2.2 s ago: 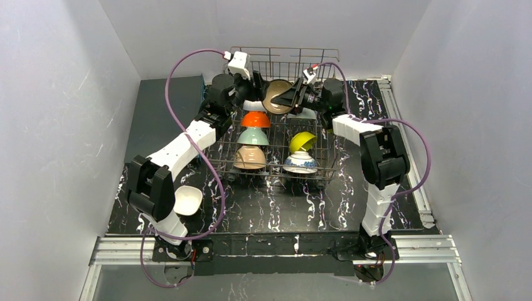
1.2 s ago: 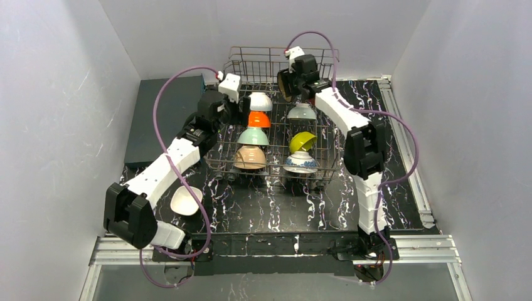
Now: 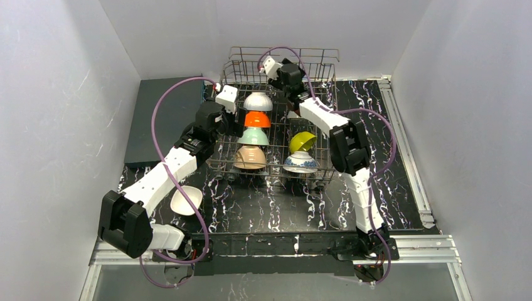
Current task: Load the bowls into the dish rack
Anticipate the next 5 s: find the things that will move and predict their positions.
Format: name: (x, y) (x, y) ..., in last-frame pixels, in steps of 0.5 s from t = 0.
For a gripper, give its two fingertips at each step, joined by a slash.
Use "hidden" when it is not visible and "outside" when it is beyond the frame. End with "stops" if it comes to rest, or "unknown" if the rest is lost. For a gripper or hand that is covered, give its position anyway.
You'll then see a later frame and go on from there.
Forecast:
dark blue bowl with tan inside: hidden (309, 83) (309, 83) (309, 82) (306, 82) (299, 84) stops
robot's left gripper: (223, 114)/(243, 120) (223, 114)/(243, 120) (223, 115)/(243, 122) (223, 115)/(243, 122) (224, 116)/(244, 122) (225, 117)/(244, 123) (227, 117)/(246, 124) (238, 121)/(258, 130) (250, 129)/(268, 140) (254, 132)/(272, 145) (269, 122)/(286, 133)
robot's right gripper: (289, 78)/(297, 67) (313, 81)/(322, 71) (317, 87)/(325, 75) (317, 86)/(329, 69) (317, 71)/(334, 55) (310, 63)/(321, 59) (298, 86)/(308, 82) (304, 96)/(320, 91) (301, 131)/(315, 124) (306, 146)/(320, 140) (308, 139)/(322, 134)

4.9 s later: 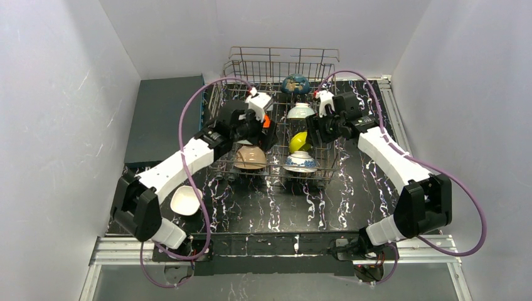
dark blue bowl with tan inside: (296, 85) (296, 85) (296, 85) (296, 85) (296, 85) (296, 85) (294, 85) (283, 83) stops
round yellow bowl: (303, 143) (303, 143) (303, 143) (302, 143) (302, 142) (303, 143) (301, 143) (289, 141) stops
wire dish rack: (277, 116) (277, 116) (277, 116) (277, 116) (277, 116) (277, 116) (275, 116) (263, 115) stops
robot's left gripper: (261, 128)/(278, 139) (289, 126)/(303, 138) (295, 131)/(309, 145) (300, 133)/(307, 141) (307, 130)/(308, 131) (304, 116)/(310, 125) (280, 123)/(297, 139) (267, 140)/(288, 146) (268, 136)/(287, 138) (262, 134)/(280, 134) (256, 137)/(273, 137)
robot's right gripper: (307, 141)/(321, 135) (322, 133)/(337, 133) (326, 139)/(341, 141) (328, 138)/(343, 140) (328, 138)/(344, 139) (327, 138)/(342, 139) (321, 134)/(335, 133) (304, 136)/(320, 130) (301, 125)/(318, 117) (289, 133)/(301, 124) (287, 139)/(295, 127)

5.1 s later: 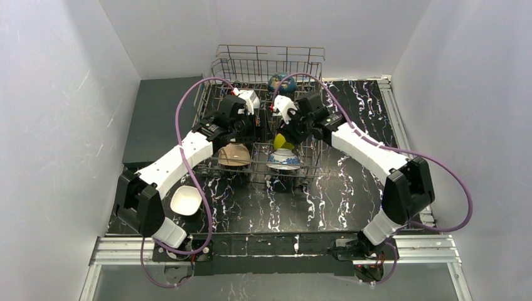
round yellow bowl: (287, 141) (287, 141) (286, 140) (286, 138) (283, 136) (280, 133) (281, 131) (283, 125) (283, 133) stops
robot's left gripper: (256, 137)/(273, 137) (255, 138)/(272, 137) (256, 139)/(273, 138) (255, 139)/(273, 139) (262, 127)/(279, 133) (272, 118)/(285, 131) (274, 123)/(282, 132) (278, 109)/(285, 119) (287, 108)/(287, 109) (268, 117)/(281, 123) (268, 136)/(282, 132)
robot's right gripper: (287, 139)/(294, 128) (291, 143)/(298, 130) (289, 139)/(294, 130) (297, 131)/(297, 131) (298, 125)/(298, 125) (294, 125)/(294, 125) (294, 126)/(294, 126) (298, 124)/(308, 117) (307, 131)/(326, 123) (299, 140)/(316, 132) (294, 142)/(310, 134)

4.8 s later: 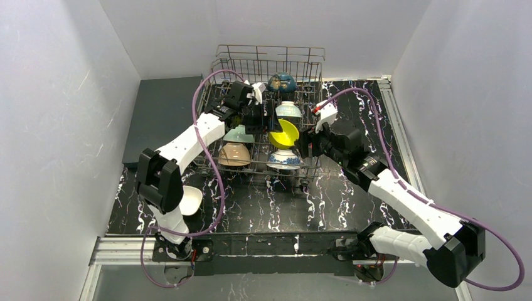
round yellow bowl: (283, 134) (283, 134) (282, 129) (281, 120) (286, 119) (292, 119) (290, 121) (288, 126) (287, 132) stops
robot's left gripper: (266, 132)/(281, 130) (273, 139)/(283, 135) (273, 134)/(279, 132) (274, 114)/(278, 117) (284, 107)/(286, 111) (290, 102)/(292, 107) (286, 107)/(289, 112) (284, 114)/(286, 119) (284, 117)/(289, 132) (283, 124)/(288, 136) (287, 122)/(290, 132)
robot's right gripper: (295, 141)/(312, 133) (292, 144)/(306, 137) (293, 143)/(307, 137) (300, 137)/(314, 133) (311, 129)/(322, 128) (311, 130)/(323, 128) (312, 129)/(324, 128) (312, 129)/(324, 128) (311, 131)/(322, 129) (301, 137)/(310, 135) (291, 131)/(298, 129)

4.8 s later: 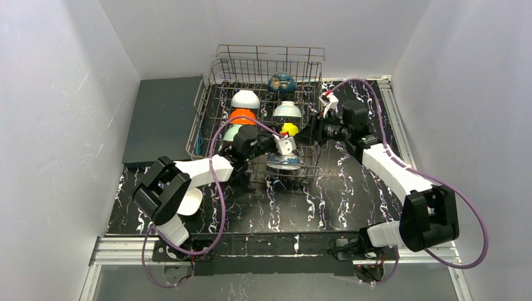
robot's left gripper: (284, 125)/(288, 136) (289, 120)/(292, 129) (285, 127)/(289, 140) (286, 130)/(290, 143) (272, 123)/(286, 137) (268, 134)/(287, 137) (274, 134)/(288, 135) (273, 128)/(290, 131) (225, 131)/(250, 134) (194, 190)/(215, 184) (199, 204)/(216, 197)

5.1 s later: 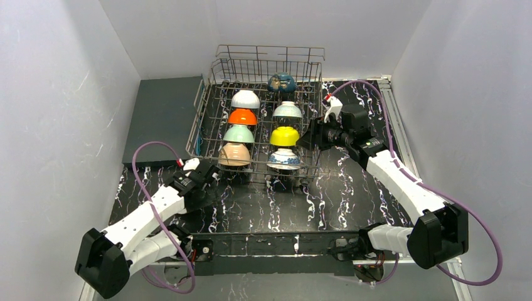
square lime bowl with white inside: (186, 200) hidden (185, 201) (187, 207) (197, 207) (218, 206) (238, 200) (263, 158) (263, 128) (249, 93) (248, 74)
robot's left gripper: (197, 206)/(214, 199) (191, 197)/(208, 191) (188, 201)/(202, 197) (198, 202)/(200, 201) (208, 198)/(210, 198) (226, 201)/(228, 200) (242, 194)/(243, 193) (266, 153)/(267, 152) (269, 119)/(270, 119) (252, 85)/(252, 84) (251, 65)/(252, 64)
robot's right gripper: (297, 142)/(308, 139) (297, 142)/(308, 139) (297, 142)/(308, 139) (298, 141)/(310, 138) (298, 142)/(310, 139) (298, 142)/(307, 138) (299, 144)/(306, 138) (291, 136)/(296, 129) (286, 129)/(292, 125) (288, 131)/(298, 127) (289, 137)/(301, 133)

